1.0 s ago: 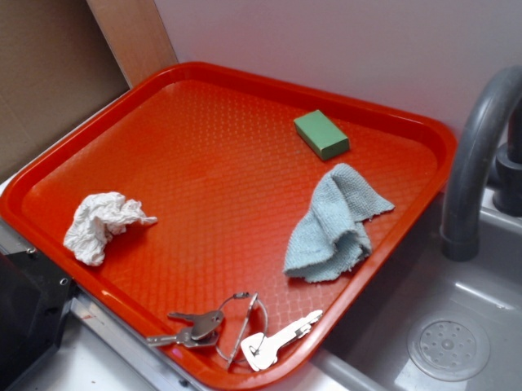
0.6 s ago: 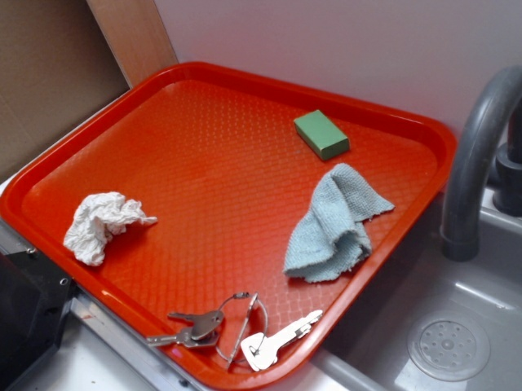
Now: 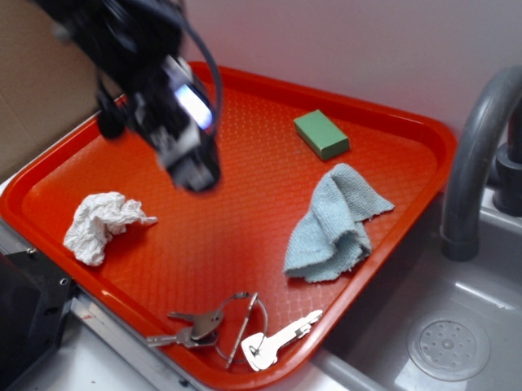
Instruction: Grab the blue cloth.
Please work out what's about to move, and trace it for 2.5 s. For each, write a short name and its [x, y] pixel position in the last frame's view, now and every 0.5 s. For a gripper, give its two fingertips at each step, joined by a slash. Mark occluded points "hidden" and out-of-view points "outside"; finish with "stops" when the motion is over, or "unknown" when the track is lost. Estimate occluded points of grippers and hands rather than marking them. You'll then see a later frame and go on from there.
blue cloth: [334, 226] [334, 226] [334, 226] [329, 219] [319, 207] [312, 198]
green block: [321, 134] [321, 134] [321, 134] [324, 135] [328, 137] [332, 138]
keys on a ring: [237, 334] [237, 334] [237, 334] [240, 336] [245, 339] [249, 341]
robot's right gripper: [200, 109]/[210, 152] [230, 131]/[234, 175] [252, 152]/[260, 200] [341, 208]/[354, 266] [364, 208]/[377, 249] [296, 174]/[304, 189]

